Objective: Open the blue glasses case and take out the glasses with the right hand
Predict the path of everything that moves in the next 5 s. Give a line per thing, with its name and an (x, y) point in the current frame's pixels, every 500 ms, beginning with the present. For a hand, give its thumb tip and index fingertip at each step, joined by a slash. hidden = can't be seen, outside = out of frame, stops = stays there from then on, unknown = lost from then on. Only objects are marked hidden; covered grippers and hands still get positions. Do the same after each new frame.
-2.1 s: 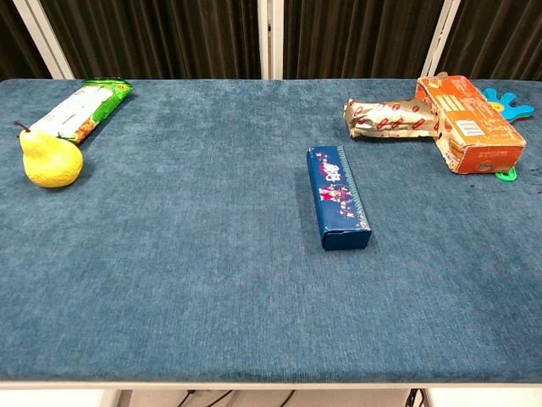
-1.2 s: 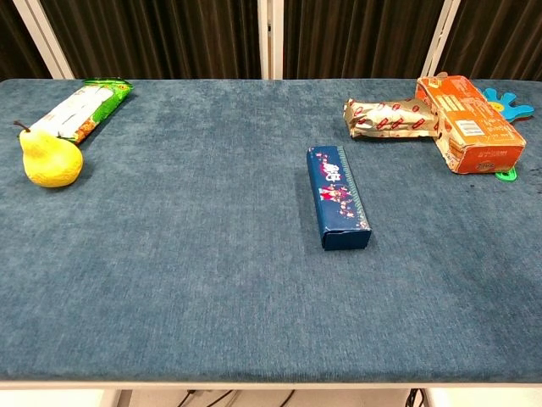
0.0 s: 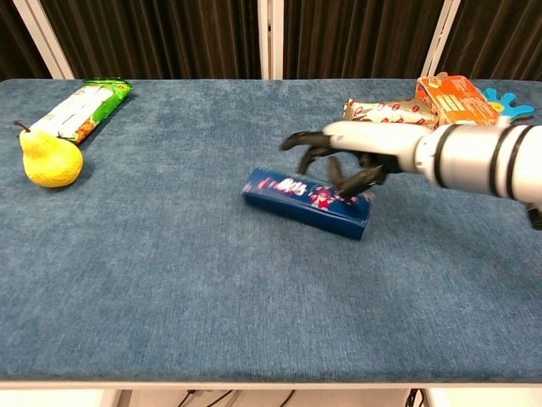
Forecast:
blue glasses case: (307, 203) (293, 215) (292, 216) (292, 216) (291, 215) (288, 212) (281, 205) (278, 206) (282, 194) (303, 171) (325, 164)
wire-frame glasses: hidden hidden hidden hidden hidden hidden (290, 215) (290, 215) (290, 215) hidden (318, 163)
right robot hand: (332, 159)/(301, 173) (320, 205)/(285, 183) (321, 221)/(289, 182) (313, 217)/(286, 187) (310, 202)/(280, 189) (303, 184)/(267, 183) (286, 184)/(250, 154) (296, 217)/(243, 139) (266, 227)/(212, 146) (258, 173)/(233, 112) (303, 159)/(287, 123)

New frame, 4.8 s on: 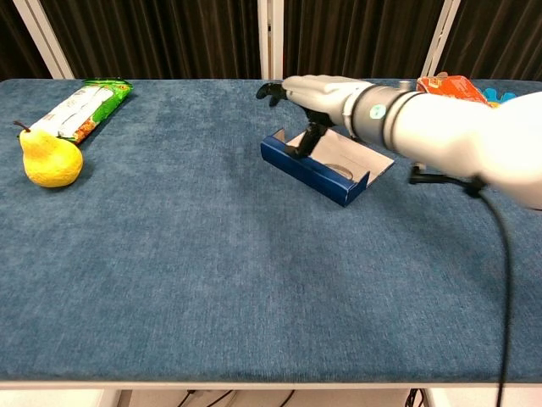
blue glasses case: (325, 164) (324, 164) (321, 176) (275, 198) (275, 196) (274, 196) (277, 198) (280, 196) (287, 169) (291, 168) (292, 169)
wire-frame glasses: (318, 164) (316, 163) (302, 170) (258, 180) (258, 178) (258, 178) (260, 180) (263, 177) (273, 148) (304, 182) (316, 196)
right robot hand: (285, 150)/(272, 105) (329, 172)/(310, 149) (327, 202)/(307, 186) (241, 185)/(227, 187) (271, 166)/(253, 143) (270, 166)/(250, 146) (263, 165)/(247, 156) (273, 167)/(252, 153) (280, 132)/(265, 118) (283, 133)/(270, 123) (293, 146)/(275, 126)

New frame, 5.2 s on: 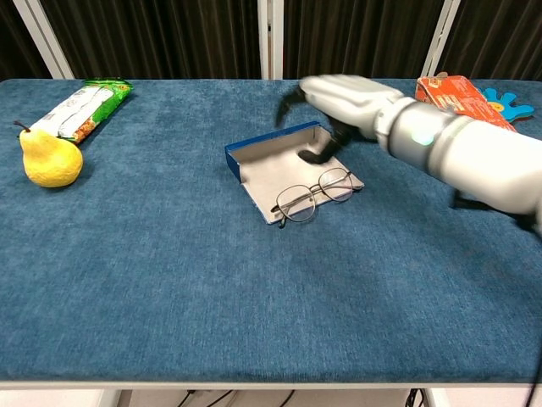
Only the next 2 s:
wire-frame glasses: (316, 196) (316, 196) (316, 196) (259, 226) (232, 255)
right robot hand: (300, 153)/(278, 126) (322, 193)/(308, 184) (314, 190)/(311, 187) (263, 219)/(258, 217) (315, 192)/(285, 143)

